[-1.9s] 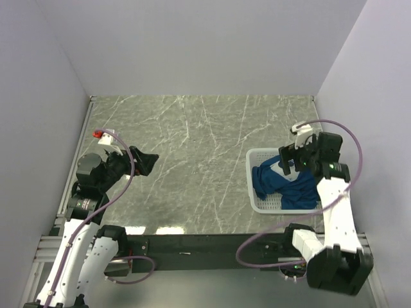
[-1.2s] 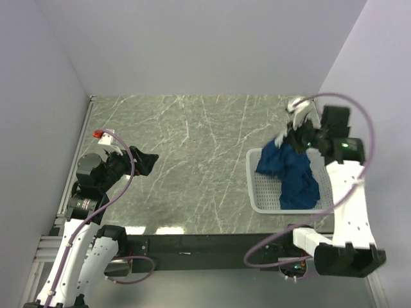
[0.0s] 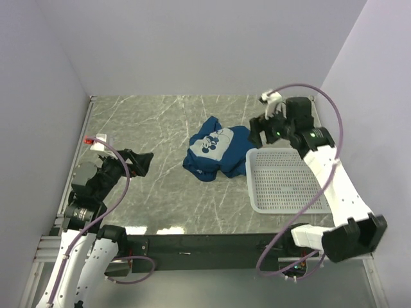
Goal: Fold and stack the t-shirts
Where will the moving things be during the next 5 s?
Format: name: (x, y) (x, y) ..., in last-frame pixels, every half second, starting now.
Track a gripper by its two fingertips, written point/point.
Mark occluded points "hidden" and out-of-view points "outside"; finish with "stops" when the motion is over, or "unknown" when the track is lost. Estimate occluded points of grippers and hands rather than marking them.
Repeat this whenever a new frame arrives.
white plastic basket: (296, 181) (296, 181) (297, 180) (292, 159) (299, 142) (301, 135) (300, 133) (302, 130) (305, 117) stops
robot's left gripper: (132, 151)/(152, 153) (133, 151)/(152, 154) (133, 151)/(152, 154) (133, 151)/(152, 154) (133, 151)/(152, 154) (133, 151)/(152, 154) (134, 151)/(153, 154) (134, 151)/(153, 154) (134, 151)/(153, 154) (149, 154)/(166, 155) (183, 177)/(198, 173)
robot's right gripper: (247, 138)/(263, 127) (247, 184)/(265, 176) (244, 181)/(252, 177) (265, 185)/(267, 181) (294, 175)/(299, 155) (276, 157)/(289, 140) (256, 129)/(272, 130) (271, 143)/(274, 143) (278, 130)/(281, 130) (278, 122)/(298, 114) (242, 178)/(248, 160)

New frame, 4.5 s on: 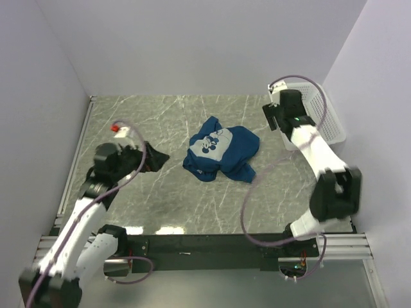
blue t-shirt with cartoon print: (220, 151) (220, 151) (220, 151) (207, 140) (154, 112) (176, 122) (199, 131) (217, 134) (211, 197) (210, 206) (210, 206)
robot's left gripper: (152, 155)/(168, 156) (183, 176)/(198, 172) (192, 163)/(194, 162) (187, 108)/(187, 108) (158, 61)/(158, 61) (167, 84)/(167, 84) (157, 97)/(157, 97) (171, 99)/(171, 99) (154, 173)/(173, 167) (159, 192)/(175, 185) (175, 163)/(188, 160)
robot's right gripper: (276, 120)/(296, 112) (242, 181)/(249, 163) (244, 181)/(251, 163) (247, 178)/(254, 161) (244, 181)/(249, 162) (202, 168)/(204, 142) (218, 127)/(218, 127) (240, 119)/(240, 119) (236, 188)/(239, 171) (246, 186)/(252, 172) (239, 177)/(245, 166)

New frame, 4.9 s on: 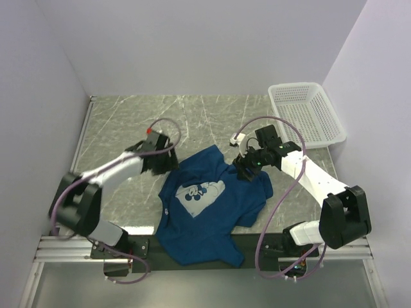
blue t-shirt with cartoon print: (210, 206) (210, 206) (207, 205) (184, 188) (180, 185) (189, 190) (197, 194) stops
robot's left gripper: (166, 172)/(180, 168) (190, 153)/(198, 153) (187, 157)/(187, 157) (125, 125)/(137, 119) (128, 146)/(141, 140) (134, 164)/(146, 159) (146, 172)/(155, 165) (147, 182)/(155, 172) (152, 188)/(158, 178) stops
robot's right gripper: (238, 178)/(244, 166) (241, 175)/(248, 165) (243, 174)/(250, 164) (244, 175)/(251, 165) (230, 186)/(234, 175) (248, 184)/(248, 184) (257, 197)/(263, 179) (221, 157)/(230, 150) (214, 161)/(223, 156) (213, 155)/(221, 149) (220, 149)/(222, 148)

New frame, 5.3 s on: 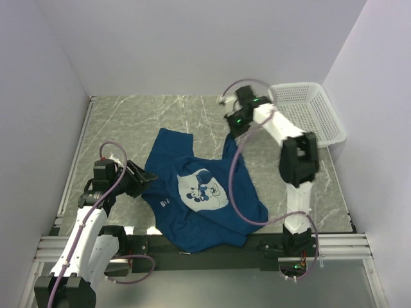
blue t-shirt with cartoon print: (200, 194) (209, 180) (210, 180) (210, 181) (214, 182) (222, 186) (222, 186) (201, 185) (183, 185) (183, 185) (188, 188)
robot's left gripper: (150, 185)/(156, 177) (150, 184)/(156, 175) (154, 189)/(160, 181) (155, 190)/(161, 181) (156, 189)/(162, 181) (158, 190)/(164, 181) (162, 186)/(168, 180) (129, 174)/(129, 174) (116, 168)/(126, 154) (131, 174)/(142, 163) (132, 173)/(143, 163)
robot's right gripper: (232, 137)/(232, 137) (254, 109)/(270, 100) (257, 173)/(268, 160) (260, 172)/(268, 168) (284, 192)/(285, 191) (276, 190)/(290, 178) (258, 185)/(269, 175) (260, 178)/(272, 168) (253, 189)/(259, 177) (258, 202)/(258, 198) (277, 206)/(277, 206)

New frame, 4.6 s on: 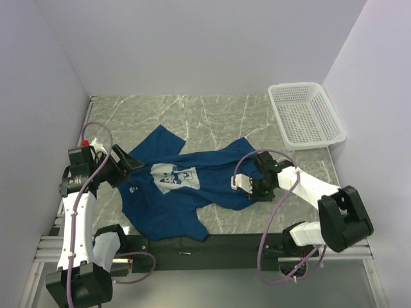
blue t-shirt with cartoon print: (183, 185) (190, 189) (194, 192) (196, 193) (196, 192) (194, 194) (191, 195) (191, 195) (191, 195) (192, 195) (196, 192)
robot's right gripper: (260, 200)/(260, 200) (273, 199)/(273, 199) (268, 197)/(266, 178) (253, 174)/(258, 167) (249, 168)/(249, 168) (241, 220)/(236, 204) (238, 206)/(238, 192) (243, 224)/(242, 213) (242, 226)/(242, 218) (243, 218)/(243, 217) (257, 172)/(257, 172)

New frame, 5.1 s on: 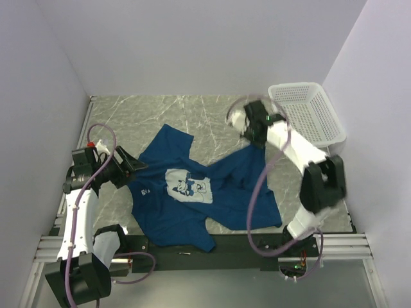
blue t-shirt with cartoon print: (198, 191) (202, 184) (202, 184) (202, 184) (202, 184) (176, 112) (198, 147) (192, 182) (185, 185) (187, 173) (188, 168)
robot's left gripper: (136, 177)/(146, 165) (138, 163)/(147, 151) (157, 130)/(166, 125) (164, 126)/(167, 125) (166, 127)/(166, 127) (79, 51)/(79, 51) outside (107, 82)/(107, 82) (150, 120)/(150, 120) (119, 103)/(119, 103) (133, 103)/(133, 103)
robot's right gripper: (259, 141)/(259, 141) (261, 124)/(261, 124) (262, 125)/(262, 125) (260, 124)/(260, 124) (258, 121)/(258, 121) (293, 66)/(293, 66) (382, 70)/(382, 70) (279, 121)/(279, 121) (249, 126)/(249, 126) (245, 110)/(245, 110) (244, 113)/(244, 113)

